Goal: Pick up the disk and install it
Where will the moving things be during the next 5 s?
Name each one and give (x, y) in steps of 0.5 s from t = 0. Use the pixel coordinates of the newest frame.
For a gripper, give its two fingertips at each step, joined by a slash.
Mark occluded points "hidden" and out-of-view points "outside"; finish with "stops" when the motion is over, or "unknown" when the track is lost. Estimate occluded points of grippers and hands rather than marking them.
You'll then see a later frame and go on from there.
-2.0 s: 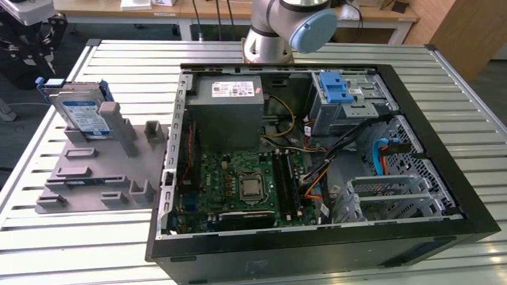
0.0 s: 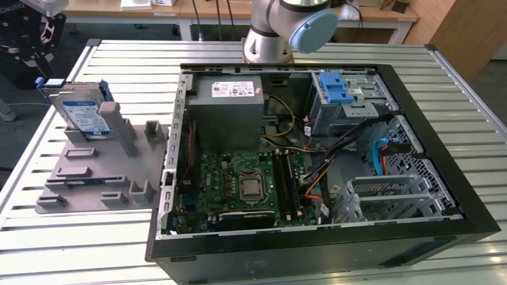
gripper: (53, 76)/(52, 76) (52, 77)/(52, 77) (52, 77)/(52, 77) (52, 77)/(52, 78) (55, 77)/(55, 77) (55, 78)/(55, 78) (56, 78)/(55, 79) (56, 79)/(56, 79) (58, 78)/(54, 81) (60, 75)/(51, 85) (64, 74)/(50, 89)

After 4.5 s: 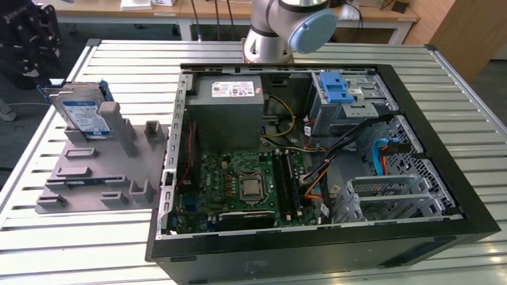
gripper: (60, 75)/(51, 85) (64, 74)/(50, 89) (63, 76)/(51, 91) (62, 76)/(50, 91) (62, 77)/(51, 92) (63, 80)/(52, 95) (65, 83)/(55, 98) (66, 84)/(56, 100) (65, 85)/(56, 100) (67, 87)/(57, 102) (68, 89)/(58, 104)

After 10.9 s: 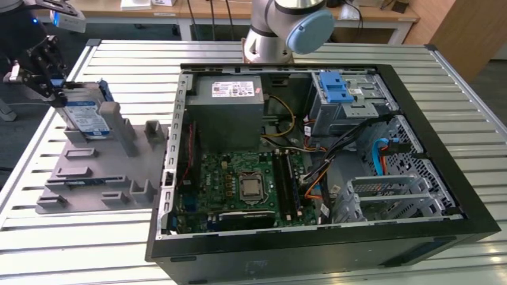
gripper: (69, 97)/(63, 108) (69, 97)/(63, 108) (68, 98)/(63, 107) (68, 98)/(63, 107) (67, 96)/(62, 105) (66, 94)/(60, 104) (65, 92)/(59, 102) (63, 90)/(58, 100) (62, 88)/(56, 98) stops

